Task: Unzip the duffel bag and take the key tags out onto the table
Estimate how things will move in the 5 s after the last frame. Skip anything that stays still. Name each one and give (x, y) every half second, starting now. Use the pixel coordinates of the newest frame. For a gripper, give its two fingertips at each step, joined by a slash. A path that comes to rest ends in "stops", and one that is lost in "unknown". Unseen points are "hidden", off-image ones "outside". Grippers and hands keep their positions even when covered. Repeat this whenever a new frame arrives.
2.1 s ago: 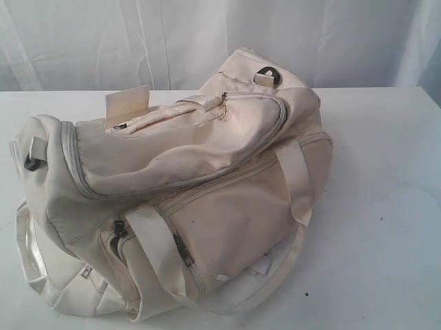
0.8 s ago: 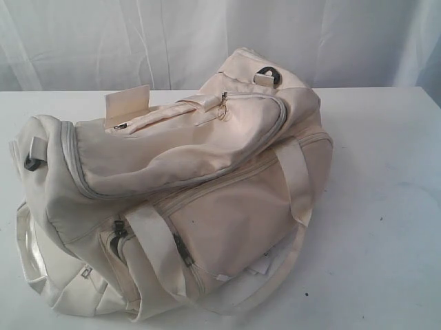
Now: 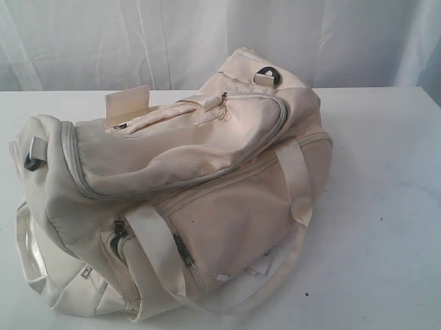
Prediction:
cream duffel bag: (172, 190) (172, 190) (172, 190) (172, 190) (172, 190) (172, 190) (173, 190) (193, 202) (212, 216) (215, 222) (218, 228)
robot's left gripper: outside outside outside outside outside (20, 192)/(43, 166) (48, 197)/(54, 189) (23, 162)/(27, 158) (36, 178)/(41, 175) outside/(22, 145) outside/(11, 70)
robot's right gripper: outside outside (374, 28)/(374, 28) (336, 56)/(336, 56) (335, 60)/(340, 59) (293, 60)/(343, 55) (284, 104)/(299, 106) (321, 127)/(329, 126) (360, 179)/(369, 178) (335, 155)/(398, 146) (304, 116)/(360, 103)

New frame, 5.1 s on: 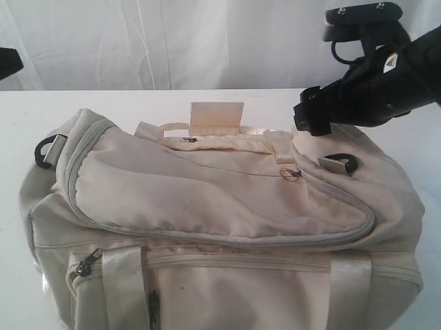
cream duffel bag: (219, 229) (221, 228) (212, 220) (191, 207) (195, 209) stops
robot's left gripper: outside/(19, 57) (90, 124)/(118, 107) (88, 117)/(94, 113) (24, 92)/(29, 87) (18, 93)/(24, 86) (15, 50)/(31, 27) (193, 95)/(225, 102) (251, 103)/(274, 146) (271, 112)/(285, 147) (278, 106)/(289, 132) (274, 125)/(276, 129)
robot's right gripper: (299, 124)/(352, 111) (290, 119)/(323, 115) (325, 100)/(330, 101) (338, 83)/(343, 85) (340, 88)/(344, 89) (348, 95)/(352, 96) stops

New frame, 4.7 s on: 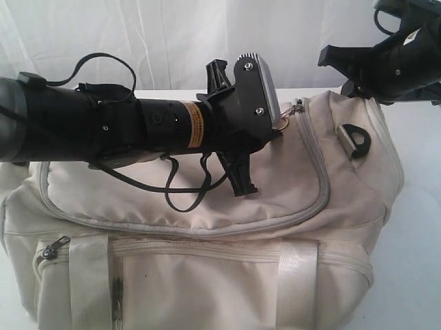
robot's left gripper: (273, 114)/(282, 137) (274, 125)/(275, 128) (275, 104)/(277, 107) (276, 86)/(278, 88) (257, 113)/(276, 148) (266, 91)/(291, 127) (266, 107)/(283, 147) (276, 116)/(289, 151) (284, 122)/(294, 147) (273, 117)/(284, 141) (275, 94)/(296, 112)

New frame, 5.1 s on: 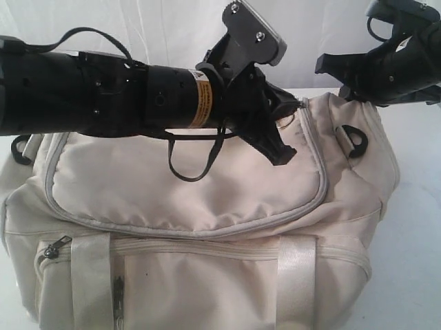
robot's left gripper: (288, 101)/(296, 109) (282, 106)/(294, 121) (270, 118)/(282, 154) (275, 125)/(286, 161) (290, 118)/(298, 138) (282, 116)/(290, 133) (281, 111)/(286, 122) (283, 93)/(285, 98) (290, 90)/(294, 95) (323, 111)/(326, 115) (329, 112)/(332, 115)
robot's right gripper: (343, 97)/(347, 98) (346, 91)/(350, 92) (346, 91)/(350, 92) (346, 91)/(350, 92) (346, 91)/(350, 92) (346, 90)/(350, 91) (346, 90)/(350, 91) (346, 90)/(350, 91) (346, 90)/(350, 91) (345, 89)/(349, 89) (346, 55)/(375, 59)

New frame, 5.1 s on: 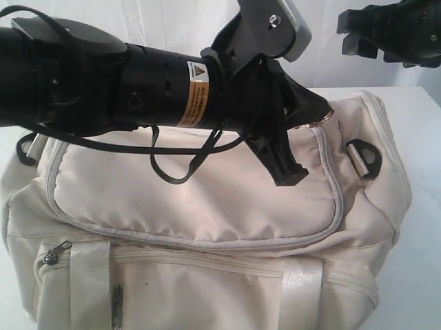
robot's left gripper: (326, 108)/(328, 111) (328, 109)/(331, 112) (329, 109)/(331, 112) (330, 110)/(333, 113) (332, 111)/(334, 114) (340, 114)/(342, 117) (277, 72)/(296, 90) (230, 144)/(251, 169) (263, 172)/(283, 202) (271, 111)/(294, 139) (276, 149)/(293, 179)
robot's right gripper: (343, 51)/(383, 57) (286, 88)/(320, 99) (318, 109)/(350, 101) (346, 141)/(360, 110) (339, 140)/(351, 84) (336, 128)/(339, 109) (324, 88)/(324, 88) (298, 126)/(312, 103) (314, 166)/(323, 145) (328, 180)/(328, 178) (330, 177)/(330, 175)

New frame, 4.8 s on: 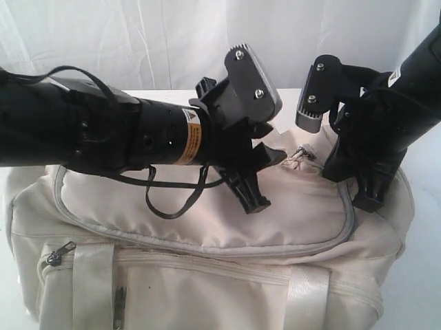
robot's left gripper: (269, 128)/(289, 157) (287, 154)/(304, 184) (291, 156)/(309, 184) (282, 145)/(300, 173) (271, 134)/(289, 162) (282, 143)/(300, 172) (296, 154)/(314, 183) (299, 160)/(312, 181) (300, 161)/(305, 167) (289, 150)/(293, 156) (283, 140)/(288, 147)
robot's right gripper: (330, 179)/(330, 177) (330, 177)/(330, 175) (328, 176)/(328, 174) (327, 173)/(327, 172) (327, 173)/(327, 172) (326, 173)/(327, 172) (325, 175)/(325, 173) (323, 175)/(323, 173) (321, 174)/(321, 173) (318, 171)/(318, 170) (313, 159)/(314, 156)

